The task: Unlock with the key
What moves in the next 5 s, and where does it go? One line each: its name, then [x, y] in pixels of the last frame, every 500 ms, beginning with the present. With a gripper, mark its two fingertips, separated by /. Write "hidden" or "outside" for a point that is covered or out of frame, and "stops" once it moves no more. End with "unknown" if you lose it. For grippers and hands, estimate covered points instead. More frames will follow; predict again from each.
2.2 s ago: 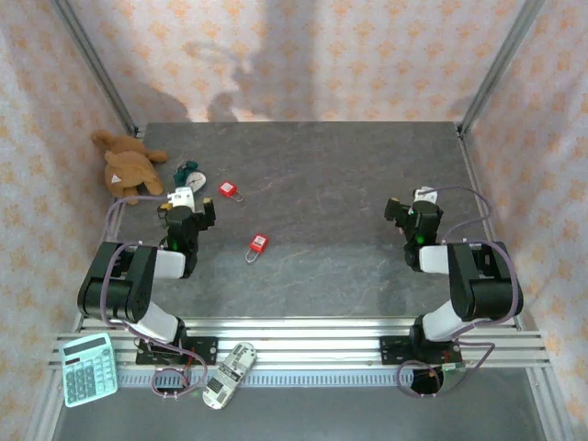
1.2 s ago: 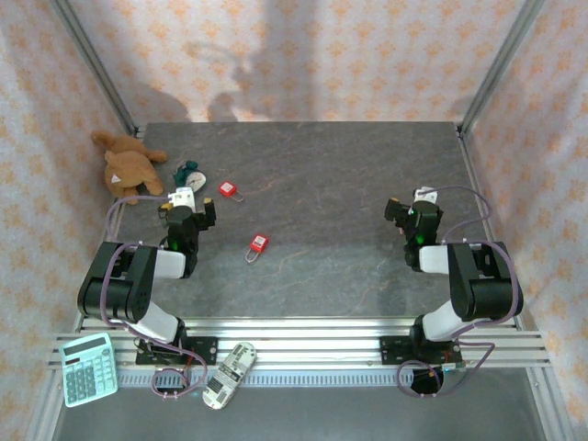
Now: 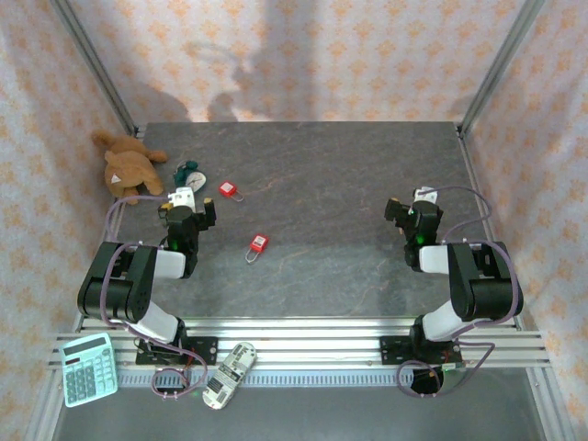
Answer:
red padlock: [257, 247] [257, 247] [257, 247] [257, 247] [257, 247] [257, 247] [257, 247] [257, 247] [257, 247] [260, 247] [273, 248]
robot's left gripper: [172, 204]/[204, 200] [172, 204]/[204, 200] [172, 204]/[204, 200] [172, 204]/[204, 200] [172, 204]/[204, 200] [151, 165]/[186, 151] [151, 212]/[179, 190] [190, 230]/[220, 218] [225, 244]/[256, 241] [243, 239]/[271, 241] [253, 242]/[270, 244]
robot's right gripper: [397, 201]/[427, 208] [397, 201]/[427, 208] [397, 201]/[427, 208] [397, 201]/[427, 208] [397, 201]/[427, 208] [397, 201]/[427, 208] [400, 146]/[434, 158] [395, 212]/[420, 227] [399, 227]/[424, 242] [397, 232]/[422, 248] [398, 234]/[424, 249]

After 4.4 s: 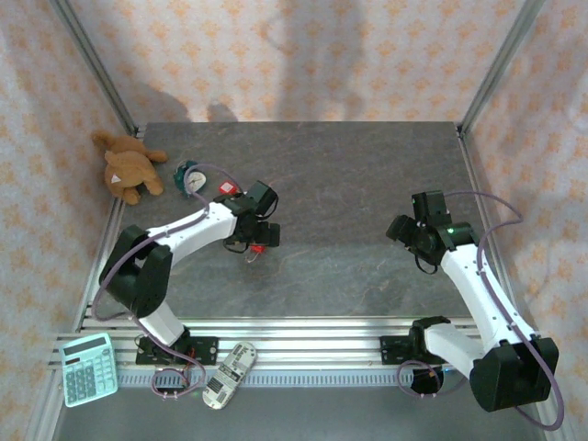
red padlock: [257, 247] [271, 248] [282, 249] [288, 250] [294, 251] stops
small metal key: hidden hidden hidden hidden [401, 225] [401, 225] [400, 223] [397, 219] [379, 214] [357, 210] [335, 209]
robot's left gripper: [241, 238]/[271, 240] [251, 242]/[271, 245] [282, 245]/[296, 250] [289, 239]/[316, 250] [253, 231]/[286, 241] [236, 234]/[270, 241] [235, 233]/[269, 240] [242, 232]/[275, 239] [269, 233]/[300, 243] [300, 226]/[324, 245] [307, 215]/[333, 238]
robot's right gripper: [397, 232]/[422, 248] [398, 234]/[424, 249] [396, 233]/[421, 248] [402, 213]/[414, 223] [397, 207]/[406, 219] [397, 213]/[404, 224] [400, 218]/[402, 221] [399, 213]/[400, 214] [385, 209]/[386, 210] [361, 209]/[361, 210] [340, 204]/[341, 205]

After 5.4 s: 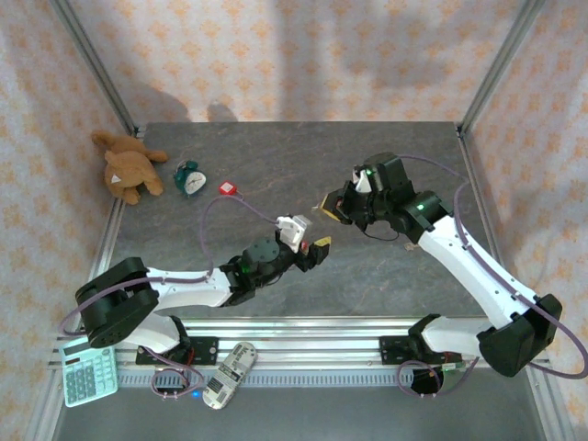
small metal key: [318, 208] [317, 208] [317, 208] [318, 211] [319, 213] [320, 215] [323, 214] [326, 216] [321, 199] [323, 209] [325, 218]
robot's left gripper: [311, 223]/[329, 237] [312, 221]/[329, 233] [312, 213]/[326, 223] [319, 216]/[326, 221] [321, 222]/[321, 222] [320, 226]/[321, 227] [319, 227]/[319, 227] [319, 227]/[319, 227] [314, 212]/[315, 212] [318, 228]/[318, 228] [321, 230]/[321, 231]
robot's right gripper: [323, 207]/[324, 207] [322, 204]/[323, 204] [322, 209]/[323, 210] [322, 210]/[323, 210] [324, 212]/[325, 213] [327, 214]/[327, 214] [332, 215]/[332, 215] [336, 219]/[337, 219] [352, 206]/[367, 210] [329, 208]/[339, 208] [327, 213]/[335, 211]

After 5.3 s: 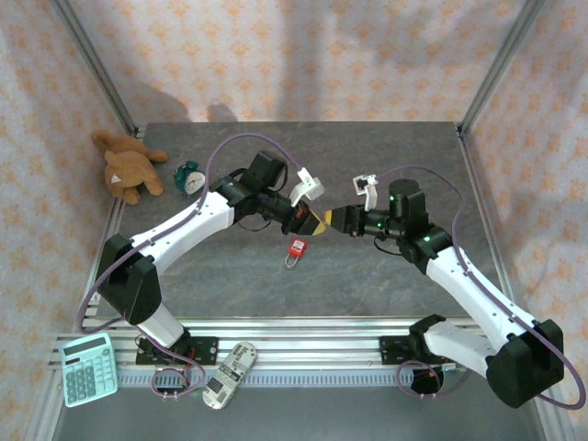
red padlock: [296, 252] [296, 252] [296, 252] [296, 252] [296, 252] [295, 252] [294, 252] [296, 251] [306, 248] [317, 244] [318, 246]
small metal key: [326, 223] [333, 223] [340, 222] [349, 226] [353, 230] [354, 232] [355, 234] [354, 234] [351, 232] [348, 229] [342, 228]
robot's left gripper: [324, 228]/[324, 228] [325, 223]/[327, 228] [284, 208]/[301, 223] [266, 201]/[290, 209] [286, 236]/[305, 248] [286, 245]/[300, 254] [286, 245]/[300, 254] [289, 247]/[298, 253] [298, 232]/[307, 238] [311, 233]/[319, 242] [314, 235]/[322, 245]
robot's right gripper: [326, 215]/[330, 214] [329, 214]/[330, 214] [341, 207]/[342, 207] [354, 217]/[354, 217] [358, 221]/[358, 221] [358, 223]/[359, 223] [358, 224]/[359, 224] [359, 225]/[360, 225] [359, 225]/[360, 225] [354, 219]/[354, 219] [345, 220]/[346, 220]

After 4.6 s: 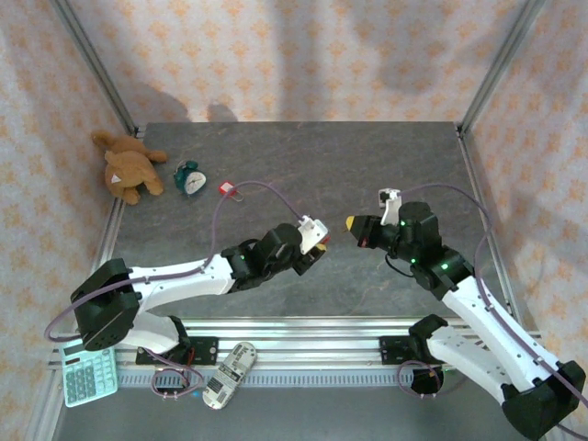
small metal key: [347, 229] [341, 228] [334, 231] [334, 231] [332, 231] [328, 232] hidden hidden hidden hidden hidden
robot's right gripper: [351, 220]/[351, 220] [344, 220]/[345, 220] [338, 221]/[338, 221] [337, 221]/[338, 221] [335, 222]/[335, 222] [330, 222]/[330, 222] [327, 222]/[327, 222] [322, 225]/[323, 225] [321, 224]/[322, 224] [319, 225]/[319, 225] [317, 225]/[318, 225]

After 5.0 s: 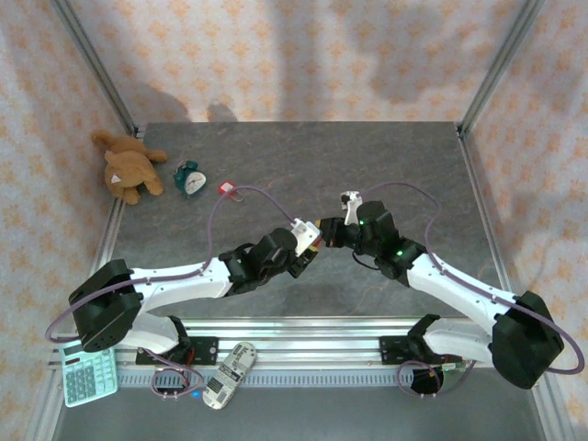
red padlock: [311, 244] [319, 241] [321, 240] [323, 239] [324, 238] [324, 238] [320, 231] [317, 224] [308, 226] [313, 227] [314, 229]
small metal key: hidden hidden hidden hidden [333, 227] [335, 226] [347, 219] [358, 211] [350, 216] [334, 228] [334, 230]
robot's left gripper: [308, 238]/[315, 246] [319, 234]/[327, 241] [323, 231]/[331, 239] [324, 229]/[331, 237] [322, 231]/[330, 239] [322, 233]/[330, 241] [320, 234]/[327, 242] [312, 218]/[318, 227] [305, 225]/[306, 232] [314, 225]/[314, 231] [317, 227]/[317, 233]
robot's right gripper: [317, 225]/[318, 225] [323, 223]/[326, 223] [324, 224]/[334, 223] [334, 224]/[348, 224] [336, 219]/[347, 219] [338, 216]/[349, 217] [335, 219]/[345, 220] [370, 202]/[383, 208] [351, 210]/[363, 215] [335, 228]/[346, 230] [336, 230]/[348, 232]

